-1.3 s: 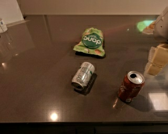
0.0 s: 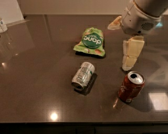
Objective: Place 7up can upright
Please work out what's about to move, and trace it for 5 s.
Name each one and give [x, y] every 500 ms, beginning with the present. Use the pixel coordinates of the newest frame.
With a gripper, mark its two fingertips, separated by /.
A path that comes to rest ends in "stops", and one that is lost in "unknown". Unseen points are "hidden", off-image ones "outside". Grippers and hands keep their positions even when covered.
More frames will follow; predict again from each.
silver and green 7up can: [83, 76] [83, 76] [83, 76] [83, 76] [83, 76] [83, 76] [84, 74] [82, 66] [81, 62] [81, 59] [80, 57]
robot gripper with yellow fingers: [108, 28]/[126, 69] [88, 34]/[114, 72] [73, 45]/[107, 79] [70, 57]/[104, 83] [68, 68]/[101, 87] [69, 77]/[95, 88] [73, 75]/[90, 84] [71, 66]/[86, 77] [72, 59]/[82, 72] [73, 54]/[79, 67] [74, 48]/[76, 63]

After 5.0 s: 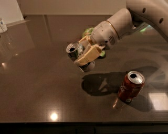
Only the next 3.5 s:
silver and green 7up can: [80, 57] [80, 57] [79, 58] [79, 59] [80, 62] [81, 63] [81, 65] [82, 66]
robot gripper with yellow fingers: [74, 48]/[76, 63] [75, 49]/[75, 63] [76, 49]/[75, 62] [76, 49]/[75, 63] [77, 52]/[76, 66] [78, 53]/[77, 68] [79, 54]/[78, 69] [79, 55]/[78, 71]

